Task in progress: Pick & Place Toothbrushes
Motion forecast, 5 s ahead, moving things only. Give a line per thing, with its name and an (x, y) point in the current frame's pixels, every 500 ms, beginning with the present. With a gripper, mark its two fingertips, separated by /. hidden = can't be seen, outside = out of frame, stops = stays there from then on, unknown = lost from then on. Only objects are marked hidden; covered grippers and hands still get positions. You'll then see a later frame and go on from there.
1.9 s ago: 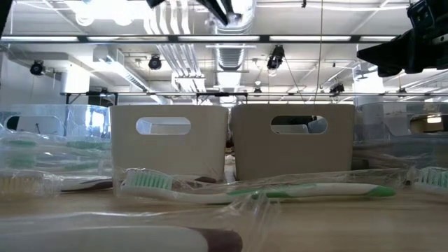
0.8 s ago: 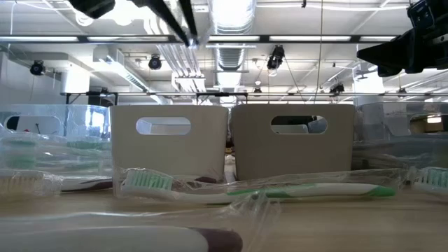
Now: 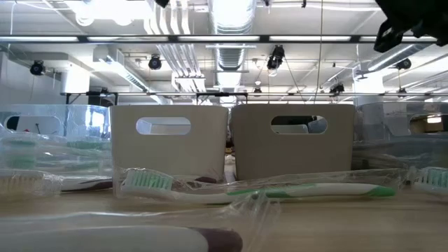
wrapped purple and white toothbrush: hidden hidden (278, 9) (279, 8) (284, 5) (289, 3) (293, 3) (296, 3) (300, 3) (303, 6) (310, 4)
robot's left gripper: outside (276, 1)/(272, 5) (276, 5)/(272, 9) (274, 4)/(270, 8) (274, 3)/(270, 7) outside outside outside outside outside (206, 1)/(210, 4)
robot's right gripper: outside (352, 3)/(352, 4) outside outside outside outside outside outside outside outside outside

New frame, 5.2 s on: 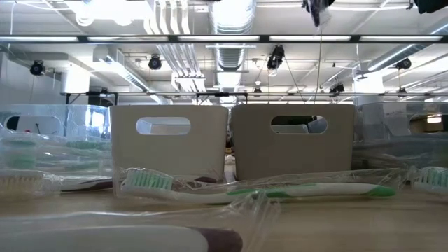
wrapped purple and white toothbrush: (314, 3) (300, 7) (295, 5) (291, 4) (290, 4) (291, 4) (291, 5) (279, 11) (260, 7) hidden hidden
robot's left gripper: outside outside outside outside outside outside outside outside outside outside (198, 3)/(200, 1)
robot's right gripper: outside outside outside outside outside outside outside outside outside/(319, 8) (328, 6)/(322, 17) (328, 7)/(322, 16)

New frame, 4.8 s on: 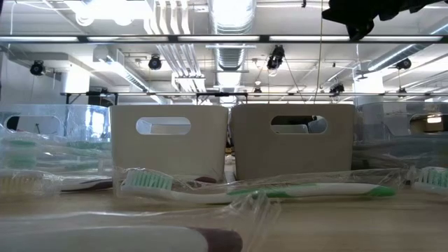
wrapped purple and white toothbrush: hidden (188, 19) (183, 52) (181, 78) (178, 104) (176, 125) hidden hidden hidden (167, 132) (167, 132)
robot's left gripper: outside (202, 25)/(204, 24) (197, 59)/(200, 58) (195, 92)/(198, 91) (197, 110)/(199, 109) (197, 117)/(199, 116) (193, 139)/(196, 138) (191, 139)/(199, 136) (184, 139)/(197, 132) (188, 114)/(201, 104) (190, 77)/(200, 63)
robot's right gripper: (328, 6)/(322, 16) (328, 7)/(322, 17) (329, 11)/(323, 20) (329, 11)/(323, 21) (330, 12)/(323, 22) (329, 14)/(324, 22) (330, 14)/(323, 25) (330, 16)/(324, 25) stops

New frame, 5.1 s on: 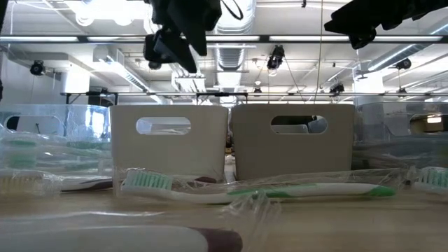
wrapped green and white toothbrush: (258, 190) (258, 190) (258, 190) (258, 190) (258, 190) (258, 190) (258, 190) (252, 189) (239, 190) stops
robot's left gripper: (192, 69)/(201, 54) (208, 32)/(212, 6) (238, 4)/outside (256, 44)/(257, 17) (262, 99)/(266, 91) (264, 139)/(270, 139) (263, 172)/(268, 178) (257, 189)/(261, 199) (248, 148)/(249, 150) (261, 136)/(266, 136) (276, 168)/(288, 175)
robot's right gripper: (331, 19)/(324, 28) (330, 10)/(322, 22) (329, 5)/(322, 17) (328, 8)/(323, 16) (327, 11)/(324, 14) (327, 12)/(324, 16) (328, 10)/(323, 17) stops

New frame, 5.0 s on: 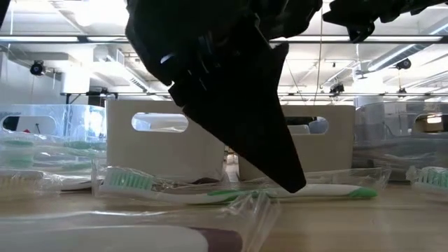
wrapped green and white toothbrush: (239, 190) (236, 190) (234, 190) (234, 190) (234, 190) (238, 191) (241, 175) (245, 90) (204, 6) (136, 30) (108, 75)
robot's left gripper: (276, 168)/(288, 175) (258, 124)/(264, 130) (293, 121)/(307, 130) (298, 147)/(315, 162) (275, 176)/(288, 188) (278, 185)/(281, 187) (291, 175)/(293, 177) (279, 81)/(281, 81) (228, 2)/(230, 1) (162, 27)/(163, 27) (133, 72)/(135, 72)
robot's right gripper: (329, 8)/(323, 18) (327, 11)/(324, 16) (327, 12)/(324, 15) (328, 10)/(324, 18) (329, 9)/(323, 20) (330, 8)/(322, 21) (330, 8)/(322, 20) (329, 11)/(324, 19) (328, 16)/(325, 20) (327, 12)/(325, 14) (342, 6)/(340, 8)

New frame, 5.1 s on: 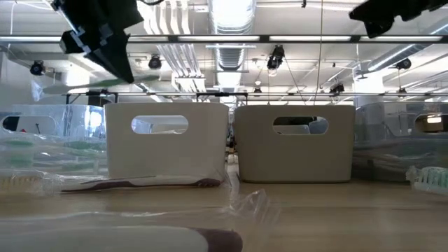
wrapped green and white toothbrush: (102, 84) (87, 90) (71, 103) (59, 122) (61, 136) (62, 142) (62, 146) stops
robot's left gripper: (130, 79)/(131, 79) (120, 91)/(122, 90) (111, 109)/(113, 108) (112, 124)/(114, 124) (115, 139)/(117, 139) (125, 127)/(132, 126) (120, 103)/(129, 102) (115, 78)/(121, 72) (139, 59)/(144, 58) (146, 36)/(149, 36) (149, 24)/(155, 28)
robot's right gripper: (351, 12)/(349, 15) (371, 9)/(365, 16) (373, 12)/(364, 21) (375, 11)/(363, 23) (376, 10)/(362, 25) (376, 11)/(362, 24) (374, 13)/(364, 24) (372, 16)/(365, 23) (364, 0)/(361, 3) outside outside

